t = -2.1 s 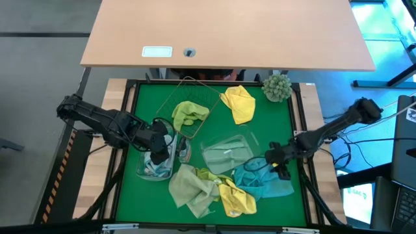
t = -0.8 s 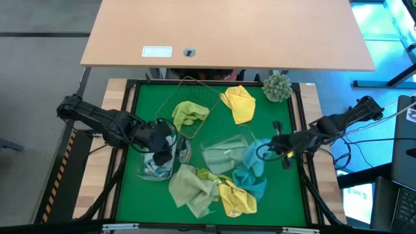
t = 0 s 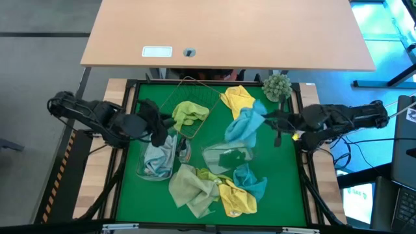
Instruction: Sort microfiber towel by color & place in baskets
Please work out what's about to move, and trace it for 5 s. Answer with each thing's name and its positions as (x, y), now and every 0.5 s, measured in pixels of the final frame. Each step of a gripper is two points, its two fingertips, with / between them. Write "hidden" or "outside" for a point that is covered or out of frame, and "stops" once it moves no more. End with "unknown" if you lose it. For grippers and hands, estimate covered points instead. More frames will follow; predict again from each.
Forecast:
light blue towel: (246, 124) (238, 117) (231, 111) (226, 105) (228, 106) (231, 107) (232, 107) (229, 106) (214, 106) (185, 111) (162, 129)
robot's left gripper: (173, 117)/(176, 122) (188, 104)/(192, 110) (205, 109)/(208, 116) (215, 110)/(218, 117) (226, 103)/(229, 110) (230, 105)/(232, 112) (231, 108)/(231, 109) (229, 108)/(229, 109) (215, 110)/(215, 111) (181, 114)/(181, 115) (157, 131)/(157, 132)
robot's right gripper: (254, 117)/(254, 117) (240, 105)/(240, 105) (232, 100)/(232, 100) (232, 99)/(232, 99) (230, 109)/(230, 109) (228, 112)/(228, 112) (228, 113)/(228, 111) (230, 109)/(231, 100) (244, 111)/(245, 101) (245, 117)/(245, 108) (243, 118)/(244, 109)

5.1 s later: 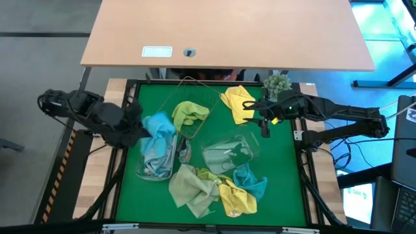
light blue towel: (158, 134) (153, 140) (157, 145) (158, 150) (157, 153) (155, 155) (154, 157) stops
robot's left gripper: (154, 135)/(154, 135) (155, 141)/(155, 141) (164, 149)/(165, 150) (160, 149)/(160, 150) (160, 155)/(160, 155) (159, 157)/(160, 159) (157, 159)/(161, 163) (156, 153)/(160, 158) (163, 153)/(166, 159) (168, 158)/(171, 164) (191, 152)/(192, 160)
robot's right gripper: (243, 118)/(244, 109) (243, 118)/(244, 109) (243, 118)/(244, 109) (243, 118)/(244, 109) (243, 118)/(244, 109) (243, 118)/(244, 109) (243, 118)/(244, 109) (243, 118)/(244, 109) (243, 118)/(244, 109) (244, 109)/(246, 100) (245, 92)/(248, 85)

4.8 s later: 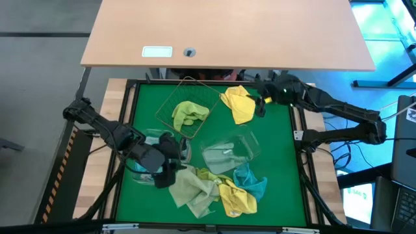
yellow towel: (239, 104) (239, 104) (239, 104) (239, 104) (239, 104) (242, 104) (246, 102) (247, 105) (242, 125) (235, 141) (229, 152)
robot's left gripper: (185, 159)/(186, 167) (199, 139)/(200, 147) (206, 124)/(207, 132) (206, 121)/(207, 128) (206, 120)/(207, 128) (188, 105)/(189, 112) (178, 114)/(179, 120) (179, 120)/(180, 126) (179, 122)/(180, 128) stops
robot's right gripper: (246, 95)/(250, 87) (244, 91)/(247, 84) (245, 94)/(248, 88) (246, 101)/(248, 95) (244, 105)/(246, 101) (248, 106)/(249, 106) (253, 93)/(253, 92) (258, 101)/(258, 101) (249, 121)/(249, 121) (236, 134)/(236, 134) (238, 155)/(238, 155)

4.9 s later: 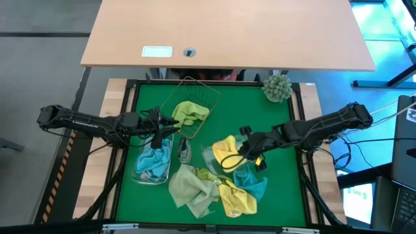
robot's right gripper: (237, 153)/(237, 153) (238, 153)/(238, 153) (233, 147)/(233, 146) (233, 149)/(232, 148) (234, 149)/(231, 140) (241, 153)/(239, 144) (262, 180)/(258, 171) (260, 189)/(257, 180) (261, 183)/(258, 175) (262, 184)/(262, 184) (264, 186)/(264, 185)

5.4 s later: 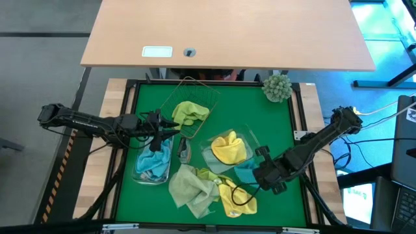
teal blue towel: (250, 174) (240, 157) (219, 121) (214, 103) (206, 104) (204, 105) (202, 108) (202, 110) (202, 112) (203, 115) (204, 118)
robot's left gripper: (179, 125)/(180, 131) (179, 124)/(180, 130) (177, 117)/(176, 123) (175, 107)/(176, 113) (185, 102)/(188, 109) (195, 103)/(198, 110) (195, 100)/(198, 106) (195, 100)/(198, 107) (197, 105)/(197, 106) (196, 103)/(198, 109) (197, 103)/(199, 113)
robot's right gripper: (261, 172)/(261, 172) (243, 145)/(243, 145) (225, 111)/(225, 111) (218, 90)/(218, 90) (207, 92)/(207, 92) (201, 95)/(201, 94) (200, 97)/(200, 96) (200, 102)/(200, 102) (200, 101)/(200, 100) (202, 103)/(202, 102) (203, 108)/(203, 107)

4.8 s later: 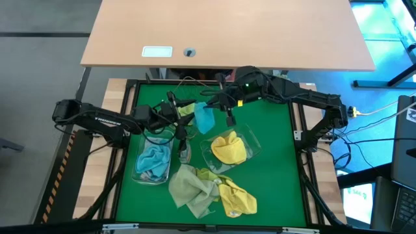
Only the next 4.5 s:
teal blue towel: (204, 118) (203, 118) (201, 116) (183, 124) (166, 132) (148, 140) (147, 144) (148, 146) (149, 149) (148, 150)
robot's left gripper: (196, 101)/(199, 111) (197, 104)/(199, 113) (197, 107)/(197, 107) (185, 109)/(185, 109) (161, 116)/(161, 116) (147, 131)/(147, 131) (148, 137)/(148, 137) (153, 146)/(153, 146) (160, 152)/(161, 152) (162, 152)/(162, 152)
robot's right gripper: (204, 106)/(204, 106) (202, 107)/(202, 106) (203, 108)/(202, 105) (215, 97)/(216, 87) (229, 103)/(229, 94) stops

